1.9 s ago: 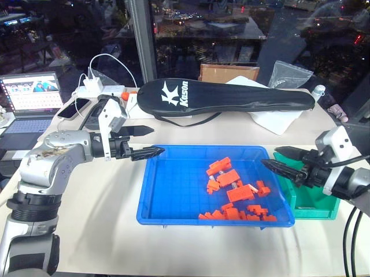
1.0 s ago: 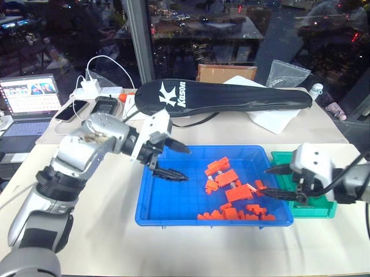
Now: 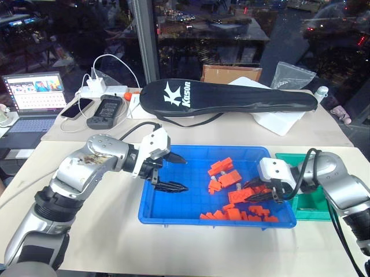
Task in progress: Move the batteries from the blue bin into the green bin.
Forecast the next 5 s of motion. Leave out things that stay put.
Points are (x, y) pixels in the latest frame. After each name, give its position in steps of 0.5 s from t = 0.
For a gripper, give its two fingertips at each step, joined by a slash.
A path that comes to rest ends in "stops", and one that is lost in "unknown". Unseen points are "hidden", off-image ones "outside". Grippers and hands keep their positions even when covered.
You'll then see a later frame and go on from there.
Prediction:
silver battery: (239, 189) hidden (240, 192) (240, 192) (240, 192) (254, 191) (277, 189) (296, 188) (298, 190) (301, 191) (303, 193)
large orange sloped block: (241, 195) (205, 197) (193, 204) (192, 206) (193, 206) (192, 206) (191, 206) (190, 206) (191, 206) stops
small orange block: (215, 185) (215, 185) (216, 185) (216, 185) (217, 186) (217, 186) (215, 186) (214, 185) (210, 185) (205, 184) (202, 184)
left gripper: (187, 162)/(188, 189) (185, 163)/(187, 189) (184, 166)/(185, 192) (183, 170)/(184, 197) (180, 172)/(181, 199) (183, 169)/(184, 196) (188, 163)/(190, 190) (191, 158)/(194, 185) (189, 158)/(192, 184) (186, 157)/(190, 183) (183, 155)/(188, 181)
right gripper: (243, 186)/(244, 200) (207, 184)/(209, 201) (236, 184)/(238, 208) (245, 184)/(244, 207) (241, 182)/(238, 205) (258, 178)/(253, 198) (287, 170)/(279, 192) (308, 154)/(299, 177) (282, 161)/(278, 180) (257, 168)/(257, 184) (239, 175)/(242, 188)

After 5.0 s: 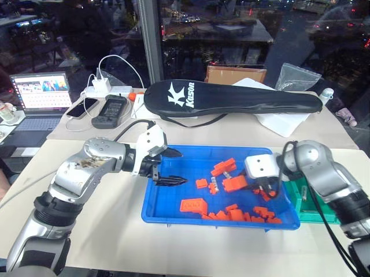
silver battery: (228, 177) (228, 177) (228, 177) (226, 177) (227, 175) (227, 175) (227, 175) (226, 176) (215, 168) (210, 170) (207, 175)
orange rectangular block: (235, 184) (247, 196) (257, 205) (257, 205) (257, 205) (257, 205) (257, 205) (257, 205) (254, 205) stops
long orange stepped block: (223, 167) (224, 168) (225, 169) (223, 169) (240, 170) (239, 170) (238, 169) (238, 170) (239, 169) hidden hidden
left gripper: (183, 155)/(188, 181) (183, 158)/(188, 184) (184, 160)/(188, 187) (184, 160)/(188, 186) (183, 161)/(187, 186) (182, 161)/(186, 186) (182, 161)/(186, 186) (180, 162)/(184, 188) (180, 163)/(184, 189) (178, 163)/(182, 188) (175, 162)/(180, 187)
right gripper: (239, 175)/(242, 188) (237, 160)/(239, 179) (233, 150)/(233, 175) (227, 164)/(227, 172) (247, 164)/(246, 174) (237, 163)/(238, 180) (226, 162)/(230, 186) (222, 162)/(228, 184) (225, 169)/(227, 179) (218, 169)/(218, 180) (209, 166)/(208, 181)

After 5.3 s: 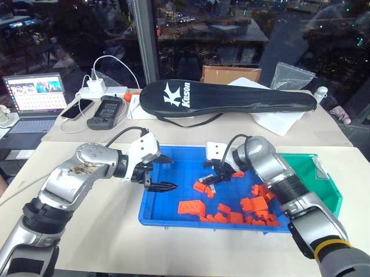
silver battery: hidden hidden (300, 191) (303, 193) (309, 196) hidden hidden hidden hidden hidden hidden
silver battery: (206, 178) (208, 173) (267, 158) hidden hidden hidden hidden hidden hidden hidden hidden
silver battery: (212, 186) (227, 187) (230, 188) (230, 188) (231, 188) (231, 188) (231, 188) (227, 184) (225, 181) (238, 179) (269, 175)
orange rectangular block: (254, 204) (254, 204) (254, 204) (255, 205) (257, 206) (257, 206) (260, 206) stops
left gripper: (173, 162)/(178, 186) (175, 161)/(180, 187) (185, 158)/(190, 183) (190, 156)/(194, 181) (188, 157)/(192, 182) (186, 158)/(190, 183) (185, 159)/(189, 185) (184, 160)/(189, 185) (184, 160)/(189, 185) (188, 158)/(193, 183) (197, 152)/(201, 178)
right gripper: (203, 165)/(202, 182) (207, 167)/(207, 177) (269, 156)/(266, 162) (286, 153)/(281, 162) (246, 160)/(241, 175) (228, 171)/(224, 190) (231, 177)/(227, 199) (233, 180)/(230, 192) (230, 175)/(226, 186) (239, 169)/(234, 184) (271, 169)/(266, 179)

